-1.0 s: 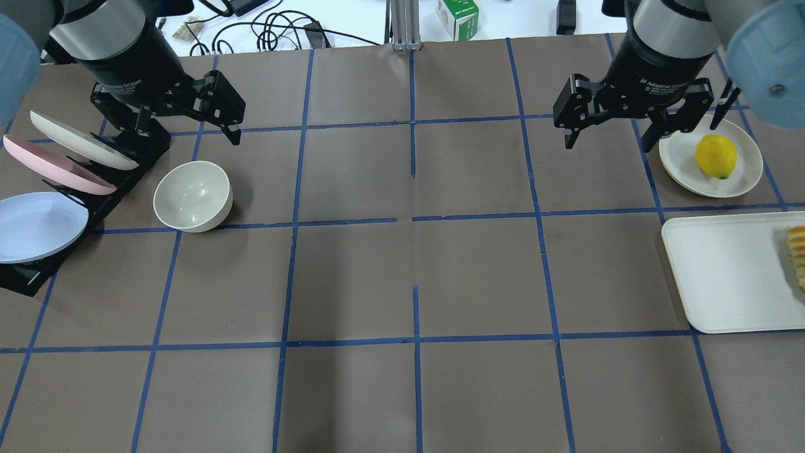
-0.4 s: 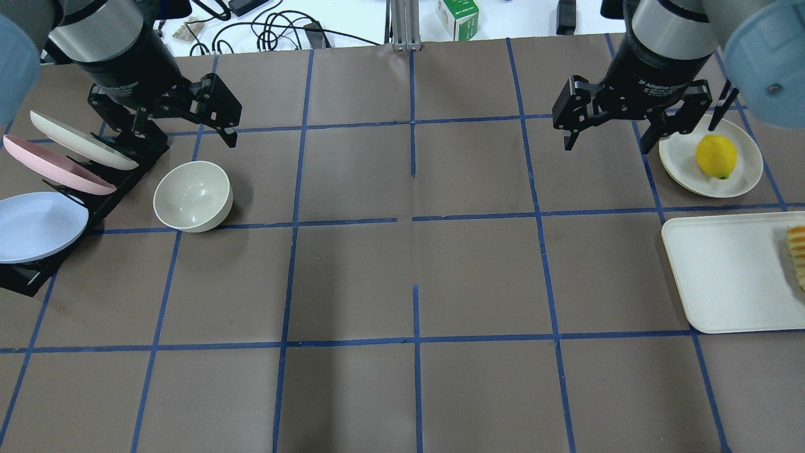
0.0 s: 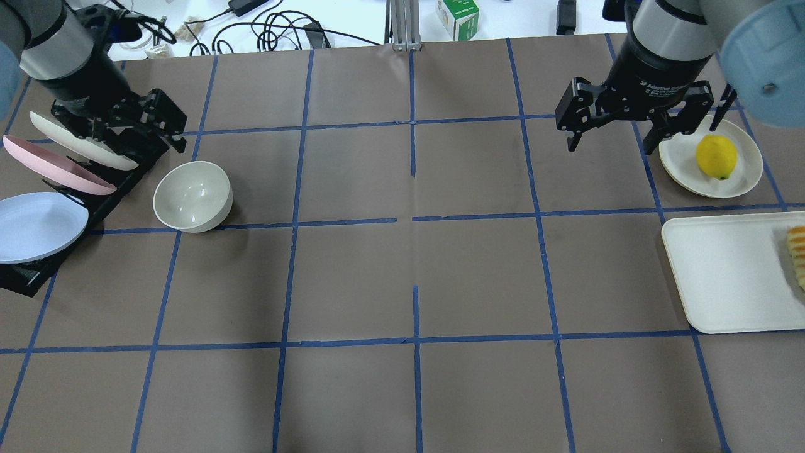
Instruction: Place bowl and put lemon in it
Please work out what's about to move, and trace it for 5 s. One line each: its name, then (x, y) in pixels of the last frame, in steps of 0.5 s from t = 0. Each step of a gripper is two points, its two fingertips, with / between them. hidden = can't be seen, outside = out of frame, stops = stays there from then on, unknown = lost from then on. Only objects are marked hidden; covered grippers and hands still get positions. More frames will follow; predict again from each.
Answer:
white bowl: (192, 196) (192, 196) (192, 196) (192, 196) (191, 197) (191, 198) (200, 188) (263, 185) (349, 185) (395, 190) (402, 201)
yellow lemon: (716, 156) (716, 156) (716, 156) (716, 156) (716, 156) (716, 156) (718, 156) (715, 146) (710, 131) (678, 126) (620, 131)
robot's left gripper: (128, 150)/(184, 147) (115, 177)/(161, 177) (127, 192)/(170, 189) (144, 204)/(182, 203) (163, 208)/(179, 208) (170, 206)/(170, 206) (172, 196)/(172, 196) (223, 184)/(223, 184) (320, 185)/(320, 185) (372, 205)/(372, 205) (372, 213)/(380, 212)
robot's right gripper: (573, 147)/(642, 150) (601, 145)/(666, 147) (683, 130)/(740, 125) (717, 141)/(765, 130) (712, 152)/(757, 140) (713, 164)/(757, 154) (713, 173)/(743, 167) (727, 167)/(754, 162) (724, 152)/(753, 146) (686, 144)/(718, 138) (623, 143)/(656, 140)

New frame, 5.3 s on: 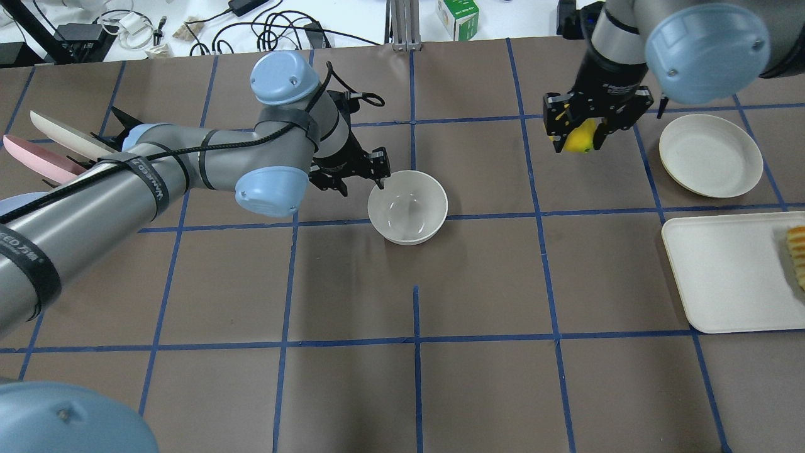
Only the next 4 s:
yellow lemon: (580, 135) (516, 158) (452, 182) (414, 201) (413, 207) (411, 213) stops
robot's left gripper: (350, 190)/(374, 185) (269, 169)/(315, 168) (215, 161)/(271, 165) (191, 148)/(254, 152) (196, 150)/(259, 152) (195, 148)/(258, 149) stops
robot's right gripper: (556, 149)/(590, 147) (488, 163)/(521, 164) (425, 184)/(455, 186) (402, 211)/(430, 213) (390, 215)/(427, 218) (400, 202)/(450, 206) (478, 158)/(536, 165) (536, 131)/(601, 138) (567, 138)/(634, 144)

